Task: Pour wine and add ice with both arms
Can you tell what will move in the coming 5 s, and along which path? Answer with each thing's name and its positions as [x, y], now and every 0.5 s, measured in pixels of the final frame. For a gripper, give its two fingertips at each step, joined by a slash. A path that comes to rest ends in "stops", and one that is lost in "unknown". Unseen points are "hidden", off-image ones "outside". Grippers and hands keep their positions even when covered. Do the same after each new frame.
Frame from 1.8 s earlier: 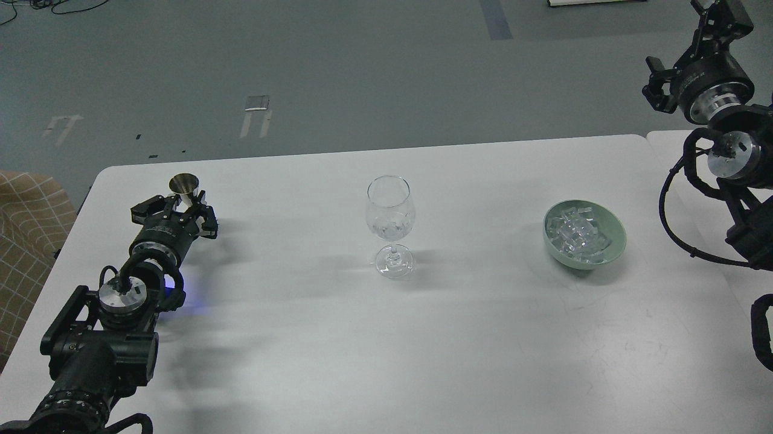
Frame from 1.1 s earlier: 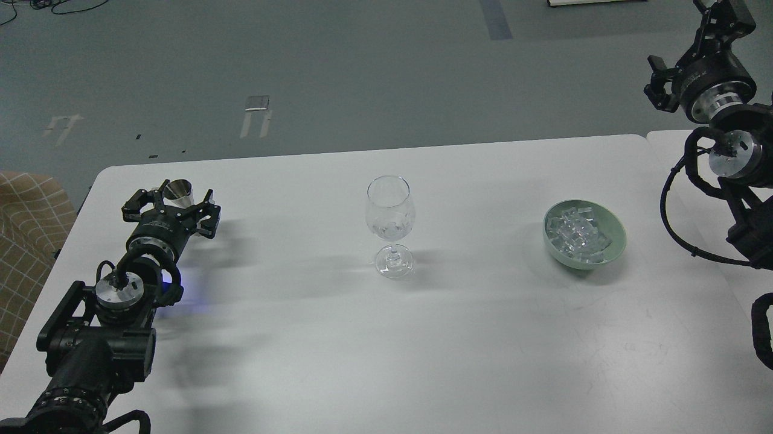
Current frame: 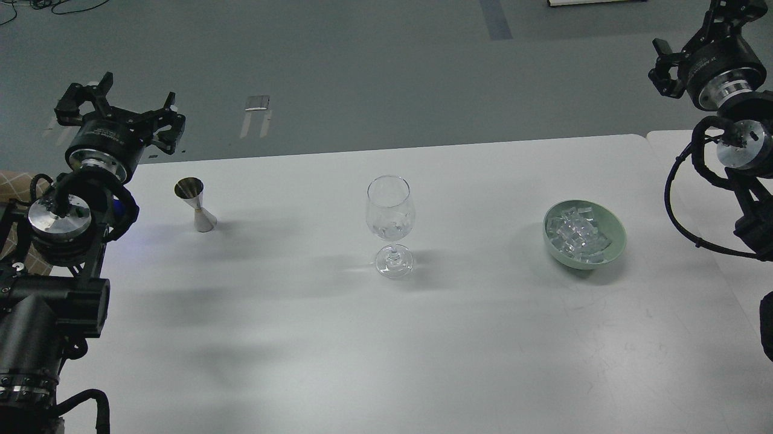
robot's left gripper: [107, 77]/[166, 95] [107, 66]/[175, 91] [73, 45]/[144, 87] [114, 58]/[158, 108] [102, 51]/[150, 99] [127, 20]/[178, 71] [154, 9]/[205, 62] [157, 8]/[209, 61] [157, 8]/[209, 62] [170, 13]/[222, 64] [159, 18]/[213, 67]
robot's right gripper: outside/[661, 39] outside/[691, 21] outside/[715, 25] outside/[676, 41] outside/[669, 45] outside/[743, 23] outside/[722, 18] [662, 23]/[701, 40] [597, 154]/[642, 134] [587, 224]/[619, 201] [565, 234]/[593, 215]

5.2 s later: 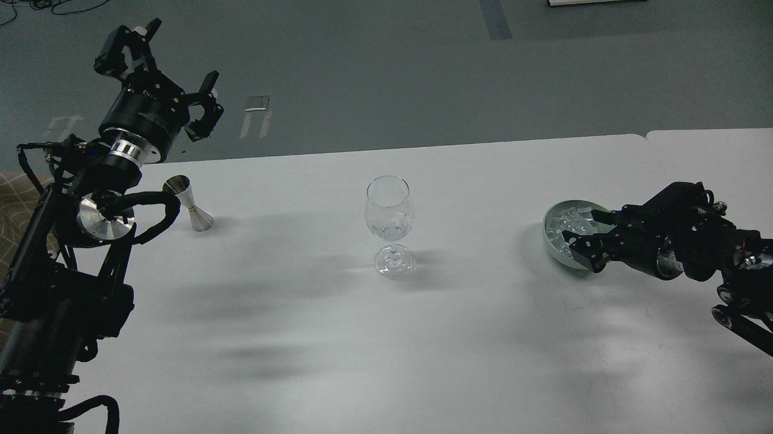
clear ice cube: [591, 224] [591, 224] [591, 224] [591, 224] [591, 224] [591, 224] [591, 224] [591, 224] [593, 219] [599, 203] [571, 161]
robot's left gripper: [155, 20]/[210, 69] [151, 24]/[206, 72] [148, 29]/[203, 76] [152, 39]/[206, 85] [155, 45]/[208, 91] [154, 46]/[206, 91] [153, 46]/[206, 91] [153, 46]/[206, 91] [152, 46]/[205, 91] stops
robot's right gripper: [565, 240]/[591, 221] [570, 237]/[592, 221] [571, 235]/[594, 218] [574, 234]/[598, 217] [575, 240]/[599, 224] [578, 245]/[602, 229] [573, 235]/[597, 219] [578, 236]/[598, 225] [583, 232]/[589, 228] [593, 213]/[597, 210] [563, 169]/[568, 166]

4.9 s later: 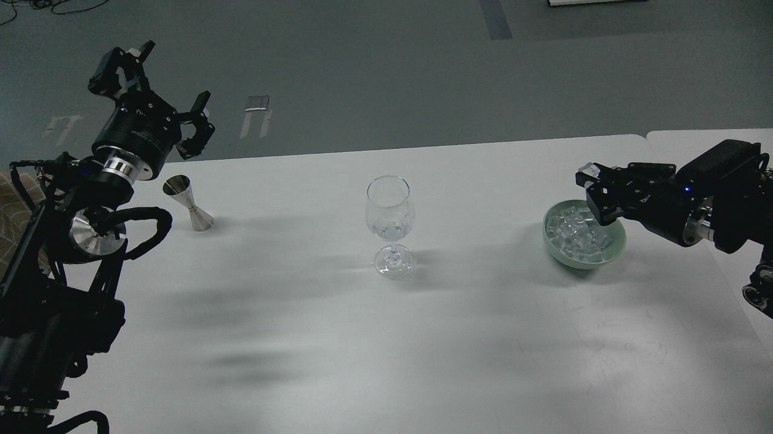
clear ice cube: [589, 171] [481, 112] [391, 152] [390, 159] [396, 162] [392, 162] [391, 172] [392, 211] [393, 225] stops
robot's left gripper: [148, 43]/[201, 89] [141, 40]/[195, 87] [132, 37]/[186, 84] [123, 36]/[178, 84] [124, 37]/[179, 84] [123, 36]/[179, 84] [122, 36]/[178, 84] [123, 37]/[179, 84] [122, 38]/[177, 85] [120, 43]/[174, 91] [100, 35]/[159, 81]
robot's right gripper: [578, 178]/[582, 176] [466, 123]/[470, 119] [381, 164]/[384, 161] [368, 174]/[372, 170] [388, 174]/[392, 170] [384, 174]/[390, 168] [378, 183]/[394, 168] [376, 187]/[398, 165] [374, 85]/[420, 59] outside outside

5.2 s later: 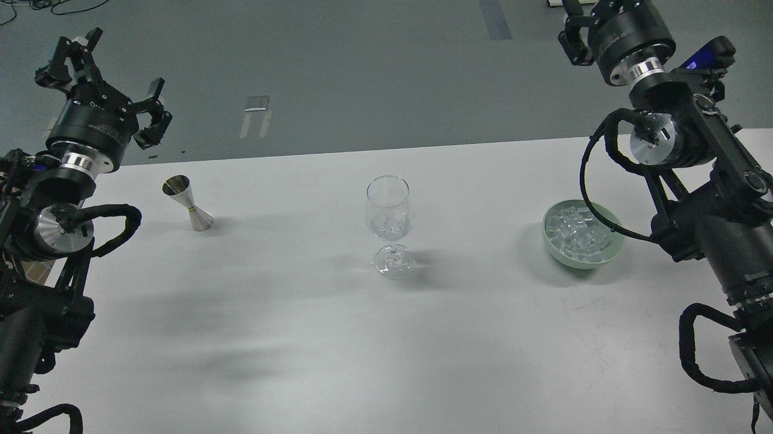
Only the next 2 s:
robot's left gripper: [92, 29]/[152, 75] [116, 39]/[170, 83] [161, 44]/[209, 87] [159, 28]/[208, 74] [158, 16]/[209, 63]
robot's right gripper: outside outside/[501, 22] outside/[515, 12] outside/[532, 16] outside/[531, 8]

